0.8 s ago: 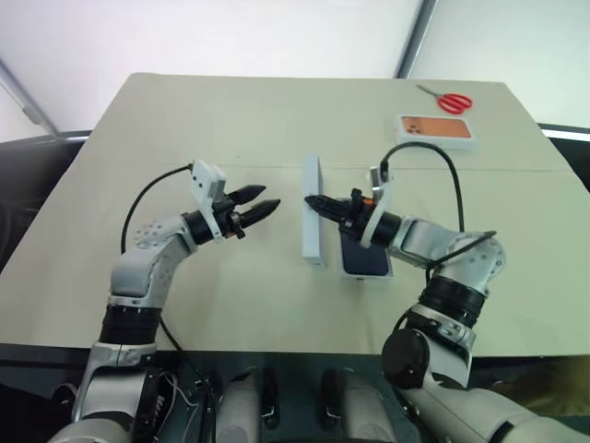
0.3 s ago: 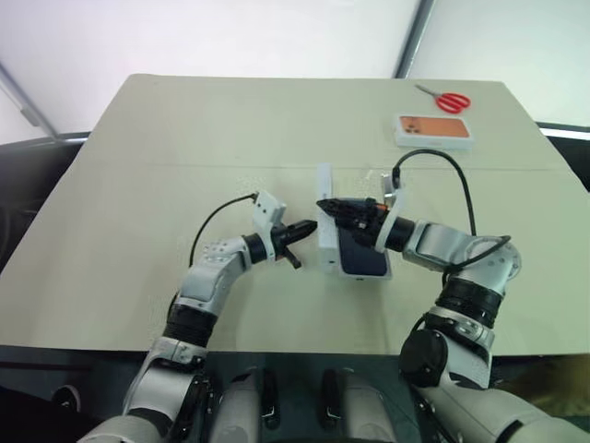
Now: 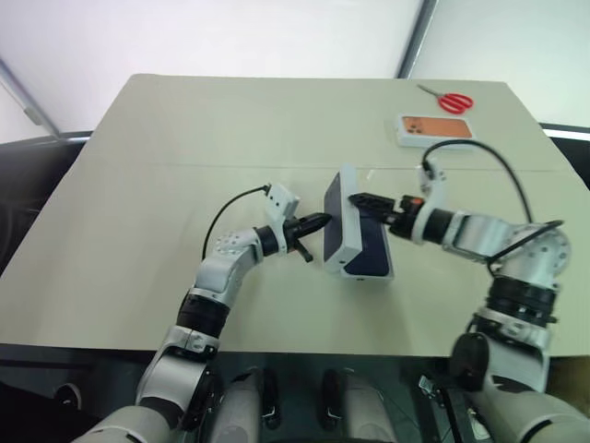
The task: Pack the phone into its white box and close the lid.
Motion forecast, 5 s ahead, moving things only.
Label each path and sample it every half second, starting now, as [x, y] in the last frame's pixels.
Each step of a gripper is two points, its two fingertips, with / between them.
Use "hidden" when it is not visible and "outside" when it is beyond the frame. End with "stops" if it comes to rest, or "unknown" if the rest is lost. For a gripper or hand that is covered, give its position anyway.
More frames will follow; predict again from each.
white box lid with blue phone picture: [342, 219] [348, 229] [347, 229] [359, 229] [369, 232] [371, 232] [372, 232] [373, 232] [372, 234] stops
left gripper: [332, 217]/[330, 215] [340, 221]/[338, 219] [309, 220]/[307, 218] [326, 227]/[324, 225] [339, 232]/[337, 230] [341, 231]/[339, 229] [343, 229]/[341, 227] [343, 228]/[342, 226] [341, 229]/[339, 227] stops
right gripper: [348, 198]/[351, 196] [378, 191]/[405, 182] [392, 197]/[394, 196] [391, 212]/[393, 210] [392, 226]/[394, 224] [395, 228]/[397, 226] [398, 230]/[399, 228] [400, 232]/[401, 230] [402, 234]/[404, 232] [404, 235]/[406, 233] [400, 250]/[402, 248]

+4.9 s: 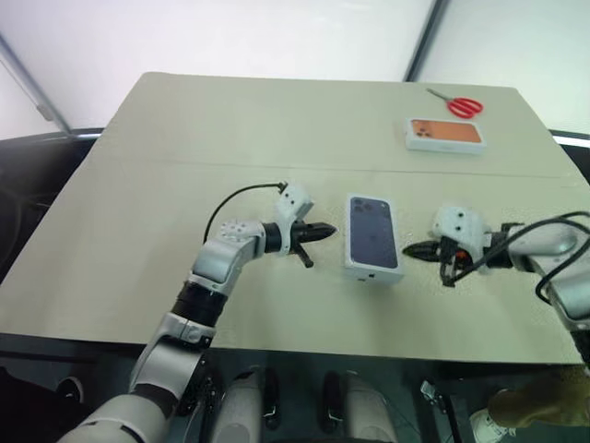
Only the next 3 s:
left gripper: [336, 230]/[335, 228] [342, 231]/[340, 229] [347, 232]/[345, 230] [354, 221]/[352, 220] [355, 217]/[353, 215] [315, 207]/[300, 192] [275, 200]/[253, 176]
right gripper: [402, 251]/[404, 249] [393, 245]/[395, 243] [384, 238]/[386, 236] [381, 219]/[383, 217] [379, 224]/[380, 222] [369, 232]/[382, 212] [364, 226]/[383, 195]

